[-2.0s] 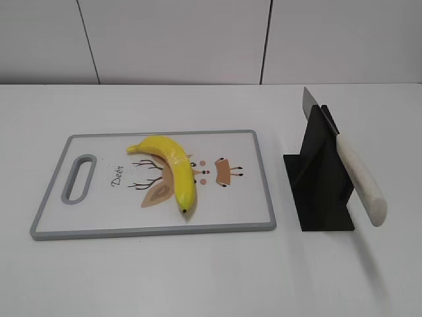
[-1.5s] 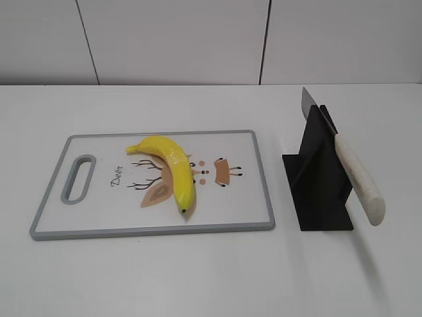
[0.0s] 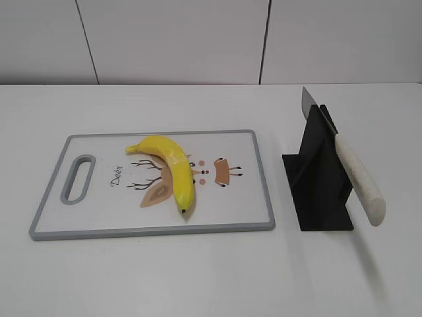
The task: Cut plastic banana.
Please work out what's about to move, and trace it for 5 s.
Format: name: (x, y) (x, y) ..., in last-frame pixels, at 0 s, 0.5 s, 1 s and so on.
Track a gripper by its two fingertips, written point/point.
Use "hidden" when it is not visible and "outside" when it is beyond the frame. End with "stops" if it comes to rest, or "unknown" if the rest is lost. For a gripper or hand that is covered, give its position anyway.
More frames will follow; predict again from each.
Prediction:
knife with white handle: (342, 153) (342, 153) (342, 153) (342, 153) (343, 154) (345, 153) (353, 138) (353, 90) (353, 22) (347, 19) (311, 15)
robot's right gripper: outside outside (395, 157)/outside (349, 178)/(385, 174) (339, 208)/(367, 206) (343, 212)/(356, 212) (351, 187)/(365, 188) (348, 92)/(362, 93) (349, 34)/(363, 36) (351, 34)/(364, 35) (339, 26)/(347, 19)

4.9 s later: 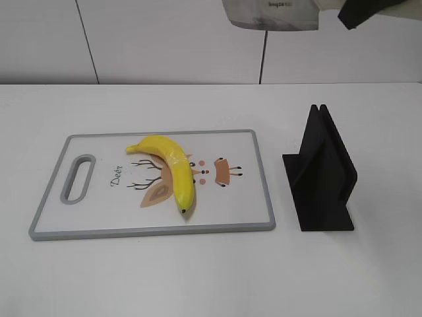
knife with white handle: (321, 7) (257, 56) (232, 72) (207, 87) (200, 118) (202, 121) (204, 108) (201, 81) (214, 87) (246, 50) (292, 41)
robot's left gripper: outside outside (107, 75)/(106, 104) (134, 112)/(133, 127) (142, 135)/(142, 135) (156, 170)/(156, 170) (148, 133)/(148, 133) (138, 97)/(138, 97) (138, 64)/(147, 100) (23, 48)/(60, 61) outside
robot's right gripper: (343, 23)/(352, 17) (292, 64)/(294, 56) (253, 96)/(251, 88) (246, 97)/(243, 88) (247, 109)/(245, 101) (249, 160)/(248, 153) (254, 123)/(252, 116) (255, 89)/(253, 81) (262, 90)/(260, 82) (272, 61)/(277, 57) (298, 21)/(307, 19)

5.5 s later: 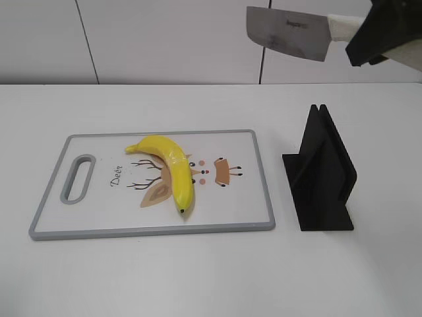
knife with white handle: (338, 38) (368, 84) (368, 114) (357, 138) (347, 159) (345, 162) stops
robot's right gripper: (354, 58)/(366, 58) (384, 119)/(398, 120) (374, 134)/(387, 136) (357, 158)/(370, 159) (349, 172)/(374, 175) (333, 156)/(380, 160) (391, 105)/outside outside outside outside outside

